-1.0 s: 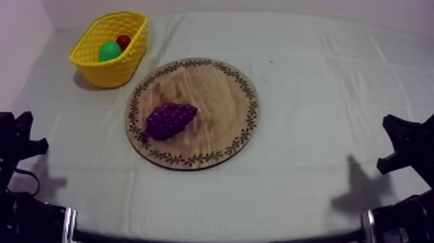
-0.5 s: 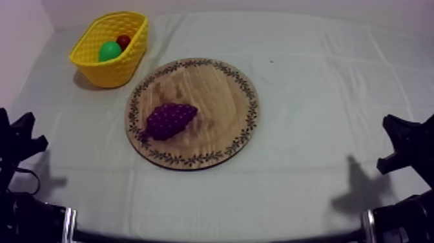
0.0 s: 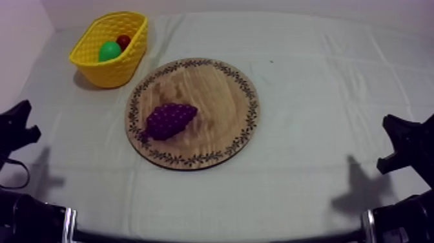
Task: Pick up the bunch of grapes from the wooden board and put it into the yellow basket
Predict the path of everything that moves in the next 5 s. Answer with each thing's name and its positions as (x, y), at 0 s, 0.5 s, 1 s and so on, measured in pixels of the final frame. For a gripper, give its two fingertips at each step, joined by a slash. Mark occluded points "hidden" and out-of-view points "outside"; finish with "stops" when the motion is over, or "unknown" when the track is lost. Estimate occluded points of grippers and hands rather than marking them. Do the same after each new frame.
purple bunch of grapes: (169, 121) (169, 121) (169, 121) (169, 121) (169, 121) (169, 121) (169, 121) (169, 121) (169, 121) (144, 84) (120, 47)
robot's left gripper: (32, 108)/(32, 108) (19, 50)/(19, 50) outside (138, 39)/(138, 39) (154, 98)/(154, 98) (153, 100)/(161, 108) (139, 100)/(165, 133) (151, 102)/(175, 131) (157, 112)/(173, 133) (144, 101)/(161, 121) (96, 56)/(118, 67)

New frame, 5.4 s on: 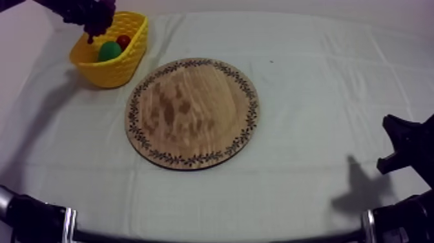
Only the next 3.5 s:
purple bunch of grapes: (100, 17) (112, 50) (111, 60) stops
robot's left gripper: (91, 23)/(114, 27) (96, 34)/(127, 43) (75, 12)/(94, 11) (36, 15)/(36, 15) (28, 90)/(28, 90) (36, 115)/(36, 115) (33, 114)/(33, 114) unknown

